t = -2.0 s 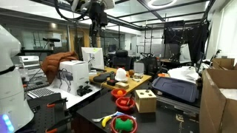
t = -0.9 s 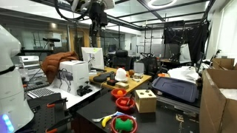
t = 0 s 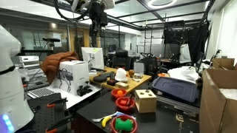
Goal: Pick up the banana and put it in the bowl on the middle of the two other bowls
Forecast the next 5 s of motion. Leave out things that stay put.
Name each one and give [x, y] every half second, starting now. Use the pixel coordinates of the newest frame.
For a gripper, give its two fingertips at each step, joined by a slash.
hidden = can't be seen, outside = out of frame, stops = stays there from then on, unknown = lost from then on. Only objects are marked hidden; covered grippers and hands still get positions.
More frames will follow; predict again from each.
gripper: [103, 38]/[95, 43] [103, 38]/[95, 44] [109, 44]/[100, 48] [113, 54]/[104, 55] [115, 64]/[106, 62] [115, 74]/[105, 71] [115, 82]/[106, 80] [114, 90]/[105, 87] [113, 96]/[105, 92] [112, 99]/[105, 94] [112, 101]/[104, 96]

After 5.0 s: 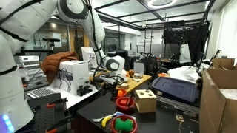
gripper: [112, 101]/[104, 96] [111, 106]/[104, 101] [110, 112]/[103, 106] [110, 116]/[102, 110] [111, 121]/[102, 115] [111, 119]/[103, 114] [110, 118]/[101, 113] [107, 113]/[99, 107] [107, 112]/[99, 107] [107, 112]/[99, 107] [106, 119]/[97, 113]

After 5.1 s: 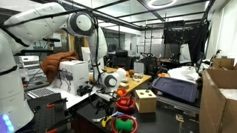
yellow banana: [106, 121] [105, 121] [105, 121] [105, 121] [105, 121] [104, 120] [110, 109] [115, 97] [120, 89] [125, 90] [128, 92]
gripper: [105, 120]/[97, 114] [106, 122]/[98, 116] [110, 120]/[102, 115] [108, 123]/[100, 117] [107, 124]/[102, 121] [106, 123]/[103, 121] [111, 116]/[109, 114] [117, 99]/[114, 98] [121, 90]/[118, 90] [128, 93]/[125, 92] [130, 94]/[127, 94]

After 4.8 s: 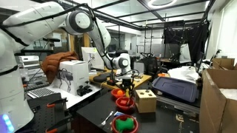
yellow banana: [127, 92] [129, 92] [130, 94] [128, 94] [127, 100] stops
gripper: [129, 95]/[126, 95] [131, 94]/[128, 94] [131, 96]/[128, 96] [130, 95]/[126, 95] [132, 94]/[123, 94] [138, 90]/[128, 90] [142, 80]/[132, 81] [145, 72]/[134, 74] [148, 68]/[137, 72] [150, 62]/[138, 66] [142, 57]/[130, 57]

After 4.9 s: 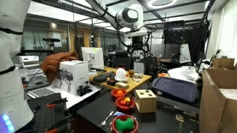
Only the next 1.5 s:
gripper: [145, 59]/[133, 60] [140, 53]/[128, 51] [141, 52]/[130, 51] [142, 53]/[131, 52]

